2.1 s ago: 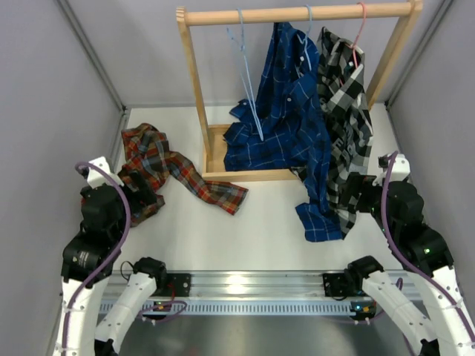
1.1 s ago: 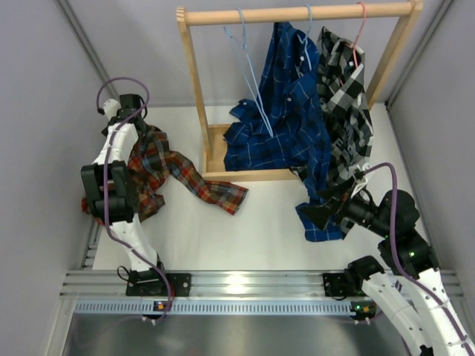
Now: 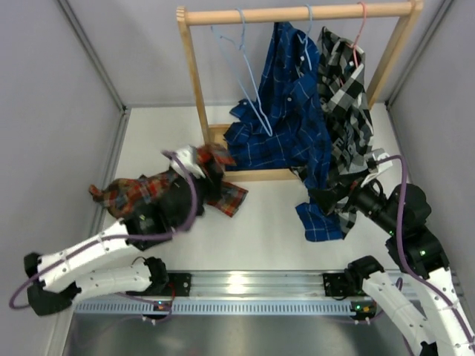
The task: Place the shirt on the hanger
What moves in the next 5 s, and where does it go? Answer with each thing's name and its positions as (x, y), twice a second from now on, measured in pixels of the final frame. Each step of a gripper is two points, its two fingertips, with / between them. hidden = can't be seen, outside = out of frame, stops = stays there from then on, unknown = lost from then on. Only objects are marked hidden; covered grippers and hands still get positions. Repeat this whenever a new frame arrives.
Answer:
red plaid shirt: (172, 188) (209, 219) (217, 227) (215, 225) (213, 222) (222, 211) (245, 190) (252, 235) (251, 239) (251, 239) (262, 233)
robot's left gripper: (224, 174)/(224, 174) (262, 236)/(288, 251) (203, 213)/(230, 213) (201, 219)/(227, 221) (226, 223)/(249, 227) (240, 207)/(240, 207) (205, 128)/(205, 129) (229, 193)/(230, 193) (236, 199)/(236, 199) (229, 197)/(242, 205) (194, 214)/(218, 212)
robot's right gripper: (309, 189)/(331, 178) (300, 205)/(319, 196) (265, 243)/(280, 229) (269, 236)/(269, 236) (269, 212)/(269, 212) (269, 202)/(269, 202) (259, 155)/(259, 155) (278, 207)/(278, 206) (271, 216)/(287, 198) (258, 201)/(258, 201) (288, 173)/(288, 173)

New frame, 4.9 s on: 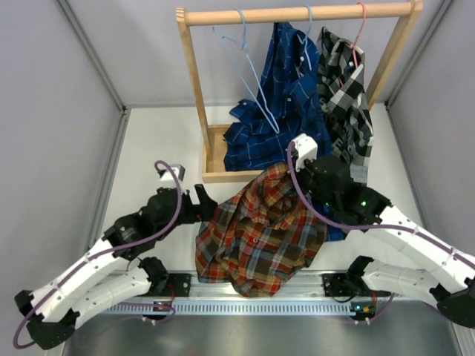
red plaid shirt: (262, 233) (263, 232) (265, 229) (268, 224) (269, 222) (269, 222) (233, 210) stops
robot's left gripper: (192, 205)/(217, 204) (200, 232)/(219, 230) (206, 238)/(221, 237) (208, 244)/(224, 244) (213, 250)/(223, 250) (204, 229)/(204, 229) (128, 158)/(128, 158) (143, 163)/(167, 149) (220, 206)/(243, 211) (226, 187)/(239, 189) (235, 181)/(235, 181)
robot's right gripper: (288, 173)/(288, 173) (289, 171)/(289, 171) (290, 165)/(290, 165) (291, 154)/(291, 154) (294, 154)/(294, 154) (293, 158)/(293, 158) (271, 193)/(271, 193) (257, 193)/(257, 193) (259, 180)/(259, 180) stops

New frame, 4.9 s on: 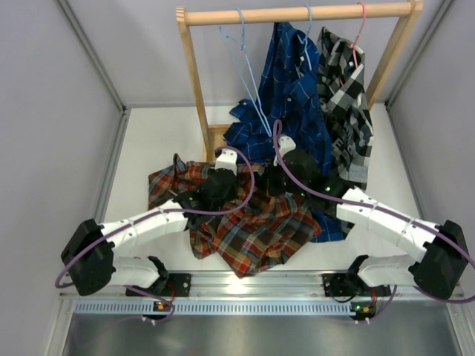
light blue wire hanger: (247, 75) (243, 74) (246, 75) (243, 76) (246, 73) (248, 70) (261, 68) (273, 89) (290, 163) (294, 198) (274, 207)
robot's left gripper: (234, 179)/(234, 179) (234, 196)/(234, 196) (236, 204)/(236, 204) (234, 207)/(234, 207) (235, 210)/(235, 210) (235, 211)/(235, 211) (232, 208)/(232, 208) (230, 207)/(230, 207) (222, 186)/(222, 186) (231, 187)/(231, 187) (238, 193)/(239, 193)
robot's right gripper: (257, 184)/(257, 184) (256, 183)/(270, 177) (261, 121)/(279, 113) (253, 112)/(261, 108) (262, 102)/(262, 102) (257, 97)/(257, 97) (265, 86)/(265, 86) (269, 85)/(269, 85) (308, 179)/(308, 179) (310, 218)/(310, 218) (284, 223)/(284, 223)

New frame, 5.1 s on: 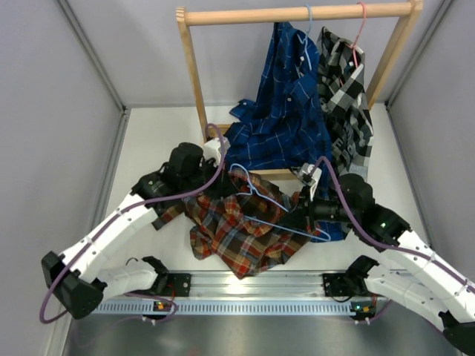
red plaid shirt: (237, 217) (237, 216) (237, 216) (236, 215) (235, 212) (236, 206) (237, 214) (237, 219) (237, 221) (235, 219) (232, 218)
light blue wire hanger: (267, 208) (270, 189) (262, 188) (253, 185) (251, 177) (259, 177) (263, 189) (260, 198) (253, 198) (241, 183) (226, 174)
robot's left gripper: (237, 190)/(237, 190) (220, 177)/(220, 177) (226, 180)/(226, 181) (230, 186)/(230, 186) (212, 156)/(234, 173) (211, 138)/(229, 164) (234, 150)/(236, 184) (239, 171)/(237, 191) (237, 190)/(237, 190) (225, 177)/(225, 177) (214, 176)/(214, 177)
robot's right gripper: (279, 220)/(279, 220) (282, 201)/(282, 201) (276, 198)/(276, 198) (255, 189)/(255, 189) (257, 188)/(257, 188) (266, 188)/(266, 188) (271, 203)/(271, 203) (273, 215)/(273, 215) (269, 212)/(269, 212) (293, 210)/(305, 188) (256, 223)/(264, 218)

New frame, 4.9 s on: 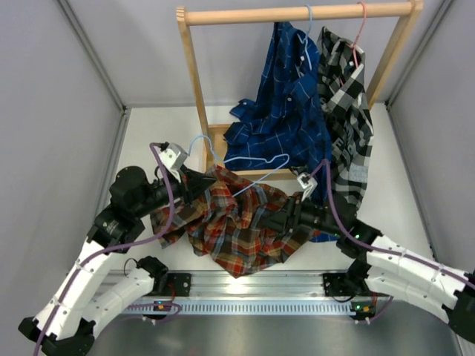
red plaid shirt: (232, 218) (232, 217) (240, 218) (244, 215) (243, 202) (242, 196) (243, 197) (243, 195) (242, 197) (244, 213) (246, 221)
light blue wire hanger: (226, 175) (226, 171) (223, 184) (218, 191) (218, 175) (223, 165) (231, 165) (235, 154) (246, 153) (254, 192) (260, 205)
robot's left gripper: (214, 177)/(214, 178) (215, 173)/(215, 173) (207, 184)/(207, 184) (200, 203)/(200, 203) (204, 187)/(204, 188) (212, 180)/(212, 180) (213, 185)/(214, 185) (211, 164)/(211, 165) (235, 158)/(235, 158) (242, 193)/(242, 193) (249, 203)/(248, 203)
robot's right gripper: (260, 222)/(268, 217) (244, 216)/(248, 215) (266, 192)/(266, 192) (277, 171)/(277, 171) (281, 149)/(281, 149) (280, 125)/(280, 125) (284, 139)/(284, 139) (254, 155)/(254, 155) (255, 187)/(263, 182) (291, 198)/(298, 177) (251, 200)/(254, 185)

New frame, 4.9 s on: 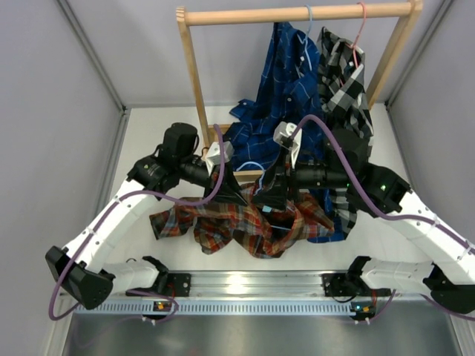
red plaid shirt: (246, 221) (246, 221) (249, 209) (252, 203) (254, 203) (248, 200) (261, 209) (265, 221) (266, 225) stops
light blue wire hanger: (260, 205) (260, 205) (270, 194) (277, 186) (288, 184) (278, 177) (294, 191) (293, 204) (290, 209) (292, 212) (290, 213)
robot's left gripper: (248, 202)/(248, 203) (249, 203)/(248, 203) (207, 158)/(228, 176) (187, 173)/(201, 174) (163, 159)/(163, 159) (152, 140)/(173, 136) (216, 145)/(224, 177) (258, 167)/(255, 190) (263, 177)/(259, 194) (263, 193)/(263, 194) (261, 195)/(261, 195)
robot's right gripper: (252, 201)/(256, 185) (251, 183)/(252, 182) (267, 164)/(267, 164) (278, 154)/(278, 154) (297, 154)/(297, 154) (279, 146)/(279, 146) (299, 159)/(299, 159) (297, 181)/(297, 181) (294, 185)/(294, 185) (295, 189)/(297, 176) (335, 231)/(340, 210)

